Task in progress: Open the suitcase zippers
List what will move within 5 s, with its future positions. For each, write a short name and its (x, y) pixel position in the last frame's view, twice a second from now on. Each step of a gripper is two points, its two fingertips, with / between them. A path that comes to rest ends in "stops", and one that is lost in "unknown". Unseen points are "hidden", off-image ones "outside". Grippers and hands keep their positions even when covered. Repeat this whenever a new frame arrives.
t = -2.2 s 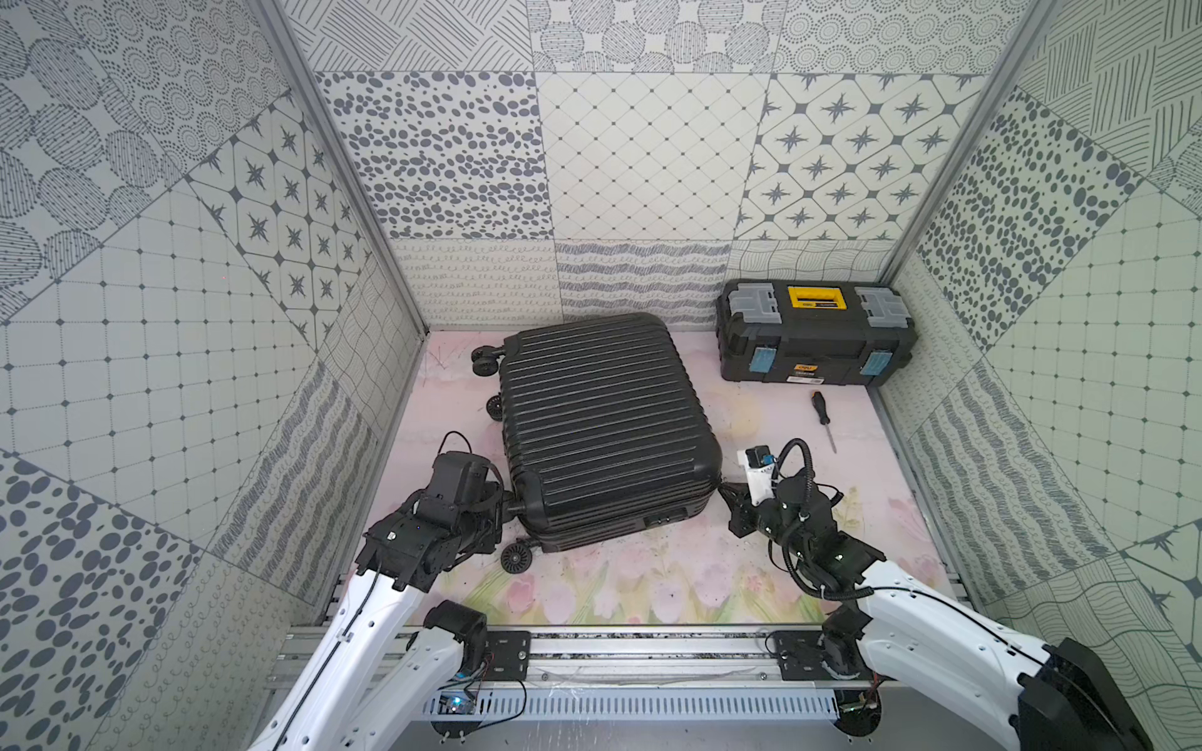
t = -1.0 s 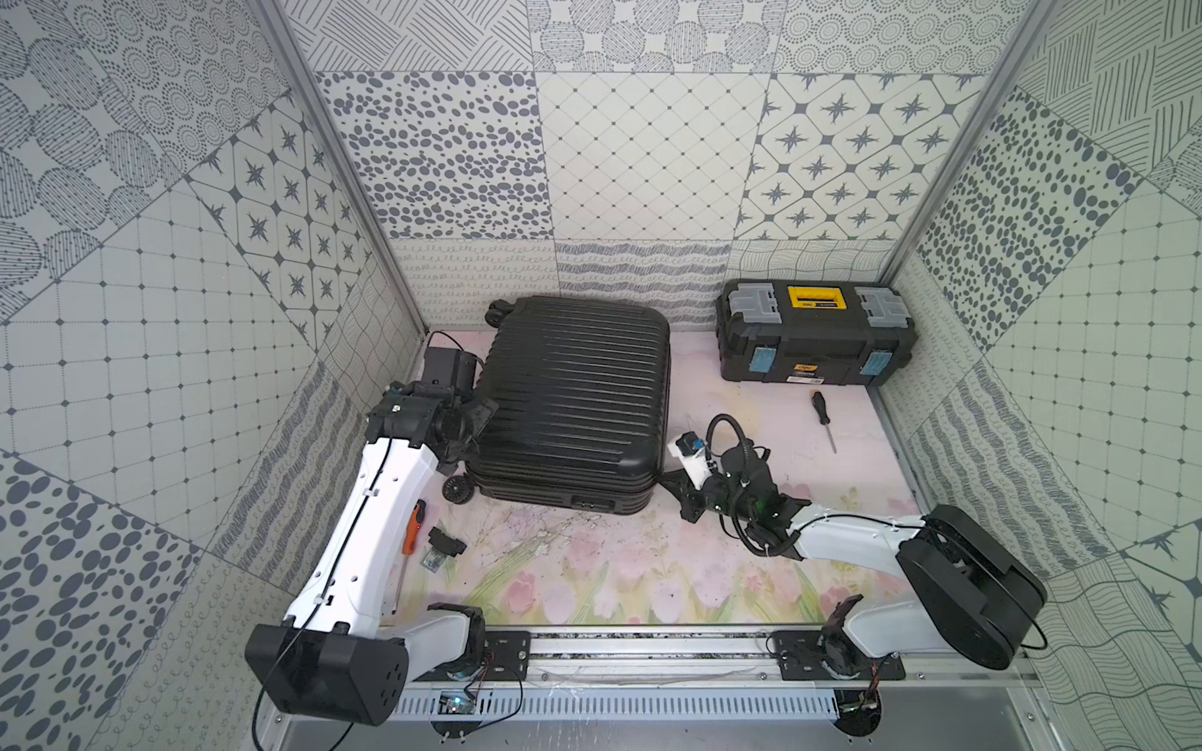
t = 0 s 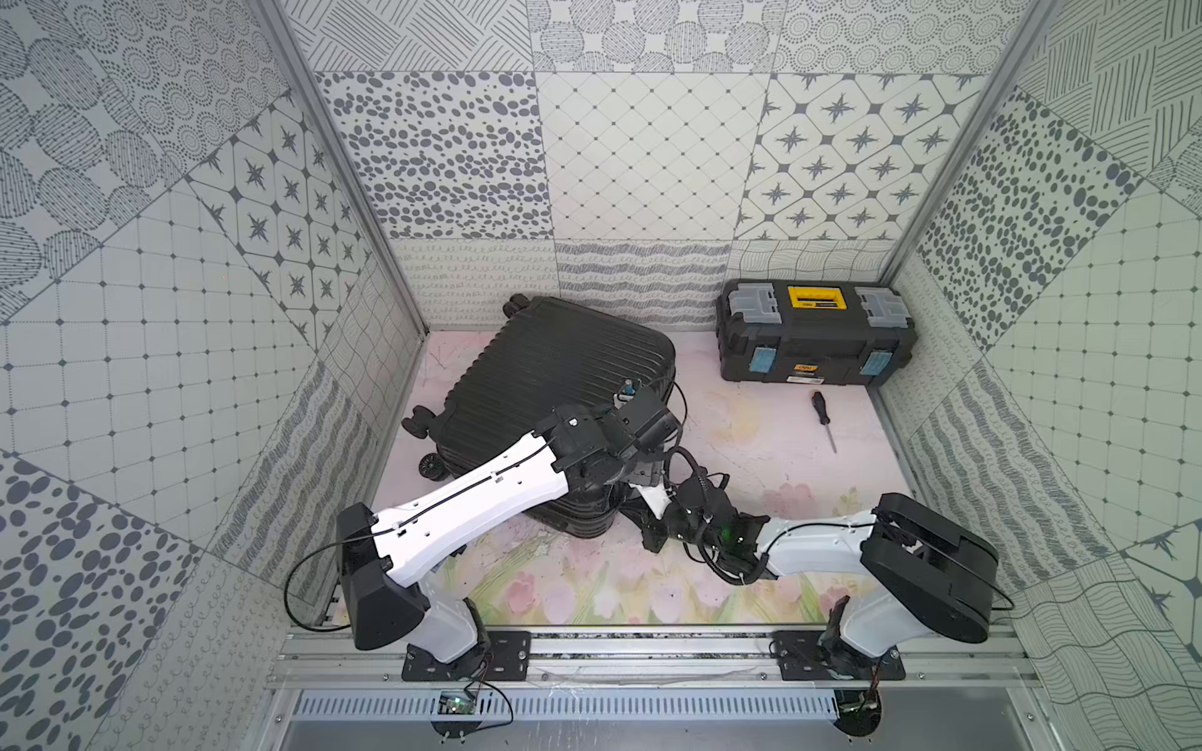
black hard-shell suitcase: (558, 413) (558, 409) (556, 409) (556, 409) (556, 407) (559, 404) (579, 425) (578, 421) (575, 408) (574, 397) (580, 394)
robot's left gripper: (607, 452)/(650, 461) (612, 447)/(655, 453) (588, 441)/(615, 440) (598, 445)/(623, 448) (596, 446)/(620, 449) (559, 473)/(600, 479) (508, 513)/(552, 517) (435, 514)/(481, 500) (428, 439)/(474, 418) (489, 526)/(515, 495) (535, 521)/(548, 492)
robot's right gripper: (620, 505)/(621, 504) (631, 490)/(632, 489) (628, 491)/(629, 490) (636, 479)/(637, 478) (651, 425)/(652, 424) (669, 391)/(670, 391) (669, 469)/(670, 468) (623, 514)/(624, 513) (572, 495)/(573, 494) (574, 484)/(575, 483) (588, 481)/(589, 480)

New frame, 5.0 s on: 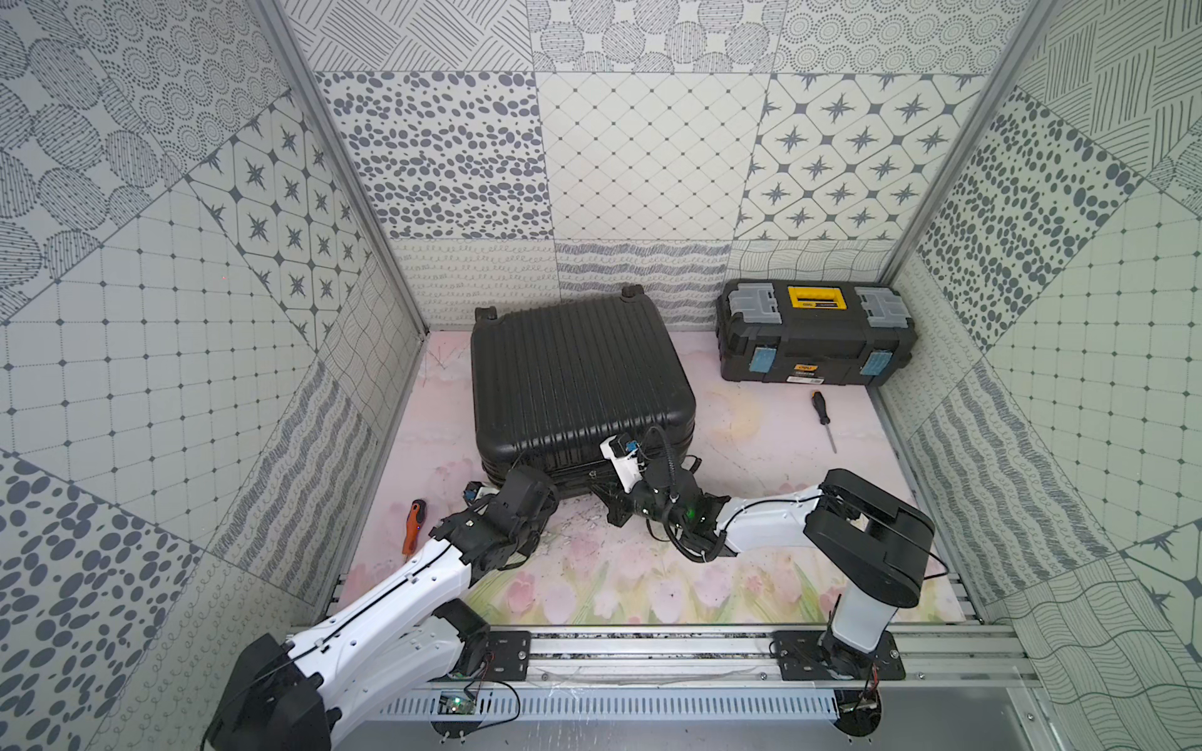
black hard-shell suitcase: (580, 394) (584, 389) (589, 385) (593, 381) (589, 380) (583, 381) (586, 379) (575, 392) (569, 406) (568, 416) (571, 421)
robot's left gripper: (535, 521)/(548, 492) (562, 504)/(570, 475) (572, 494)/(578, 467) (574, 475)/(575, 467) (551, 471)/(551, 464) (558, 484)/(564, 462) (576, 477)/(579, 466) (549, 480)/(550, 477) (542, 498)/(543, 495) (538, 514)/(539, 511) (532, 522)/(534, 519)
robot's right gripper: (588, 481)/(589, 480) (592, 476)/(593, 475) (592, 473)/(593, 472) (612, 470)/(613, 469) (662, 456)/(664, 456) (639, 478)/(640, 477) (637, 477)/(638, 476) (657, 491)/(658, 490) (677, 459)/(679, 458) (689, 412)/(690, 412) (688, 374)/(693, 374)

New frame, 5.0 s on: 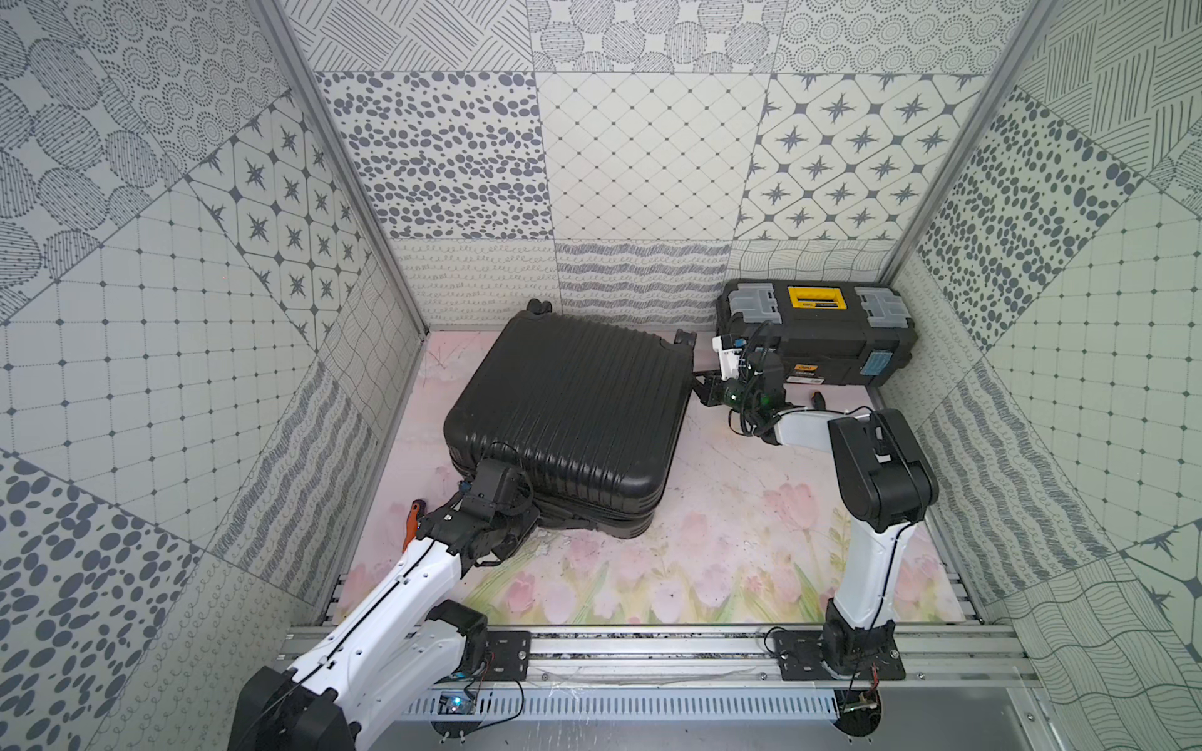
black hard-shell suitcase: (571, 421) (571, 428) (605, 406) (614, 399) (614, 398) (614, 398) (614, 396) (614, 391) (614, 385) (607, 381) (615, 342)
robot's left gripper: (532, 522)/(534, 519) (531, 531)/(538, 522) (584, 523)/(616, 504) (572, 481)/(579, 479) (497, 506)/(498, 505) (513, 485)/(514, 484) (517, 460)/(517, 459) (514, 423)/(513, 422) (517, 383)/(517, 382) (519, 390)/(519, 389) (520, 404)/(524, 390)
robot's right gripper: (688, 374)/(693, 374) (719, 391)/(720, 391) (706, 356)/(707, 357) (736, 368)/(739, 369) (737, 414)/(738, 414) (723, 421)/(724, 421) (722, 422)/(723, 422) (723, 424)/(724, 424) (697, 464)/(698, 463) (626, 403)/(627, 403) (631, 231)/(632, 231)

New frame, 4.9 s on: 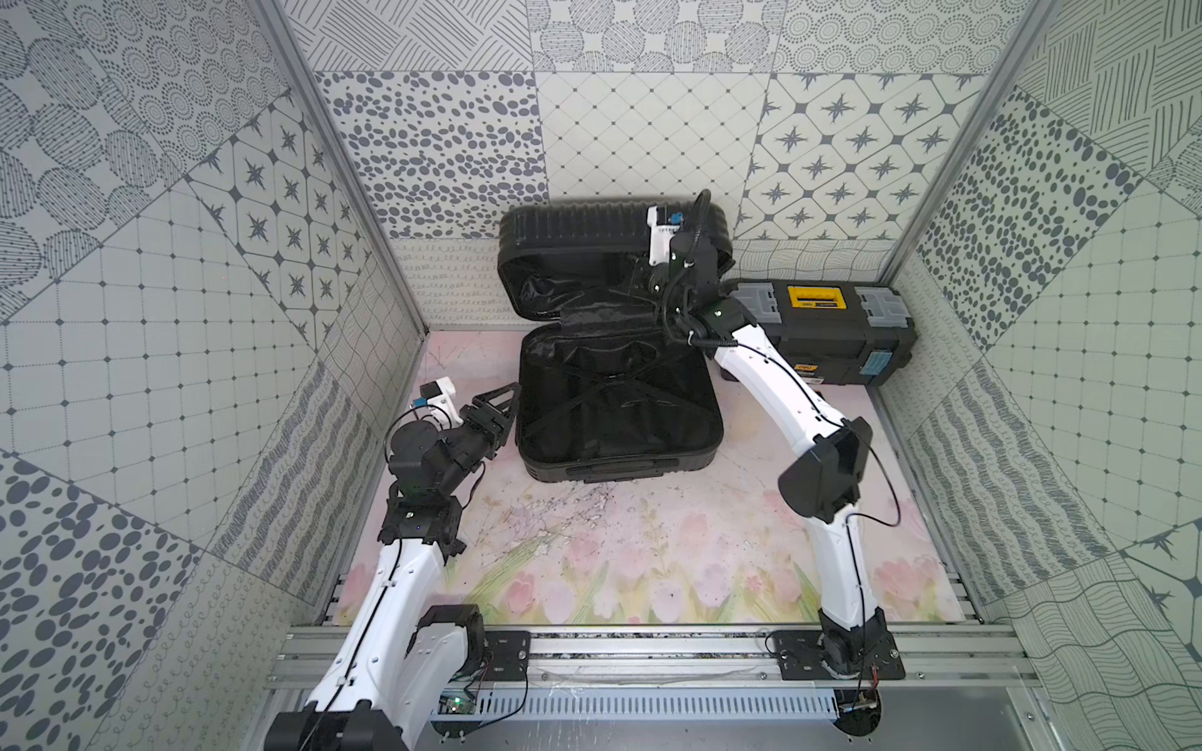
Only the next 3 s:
black hard-shell suitcase: (616, 345) (608, 319) stops
robot's left gripper: (517, 400)/(519, 386) (531, 423)/(538, 408) (509, 416)/(537, 393) (471, 427)/(514, 412) (466, 476)/(508, 467) (472, 435)/(516, 431) (471, 431)/(516, 429)
robot's right gripper: (627, 251)/(628, 251) (616, 235)/(632, 231) (613, 302)/(654, 289) (735, 381)/(784, 375) (780, 454)/(827, 457) (763, 415)/(807, 415) (762, 422)/(805, 421)

